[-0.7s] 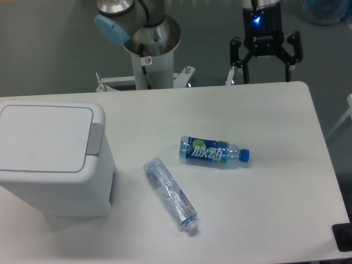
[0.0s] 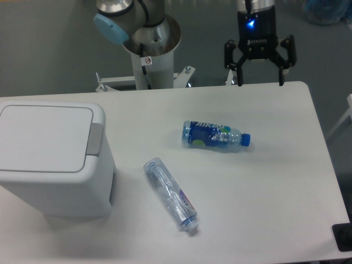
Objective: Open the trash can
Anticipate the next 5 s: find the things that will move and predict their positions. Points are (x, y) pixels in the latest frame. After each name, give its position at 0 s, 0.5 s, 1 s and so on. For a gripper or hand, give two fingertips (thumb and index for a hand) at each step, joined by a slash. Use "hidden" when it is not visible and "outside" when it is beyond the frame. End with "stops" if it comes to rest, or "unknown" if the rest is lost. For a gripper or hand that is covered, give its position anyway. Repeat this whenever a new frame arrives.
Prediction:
blue-labelled bottle with blue cap: (215, 136) (219, 132) (223, 156) (224, 191) (223, 198) (222, 196) (222, 195) (222, 194) stops
human hand: outside outside (212, 156)/(217, 138) (212, 192)/(223, 174) (208, 203)/(221, 181) (203, 203)/(217, 179) outside outside outside outside outside
gripper: (281, 84)/(243, 85) (250, 96)/(211, 98) (215, 110)/(174, 108) (176, 133)/(135, 128) (152, 138)/(111, 130) (144, 147)/(103, 137) (138, 151)/(98, 141) stops

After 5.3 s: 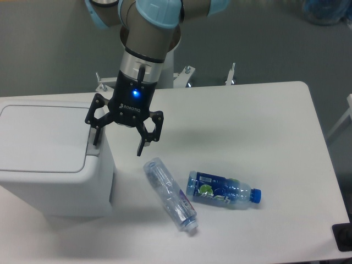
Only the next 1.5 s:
white trash can lid: (44, 139) (28, 132) (11, 125) (2, 121)

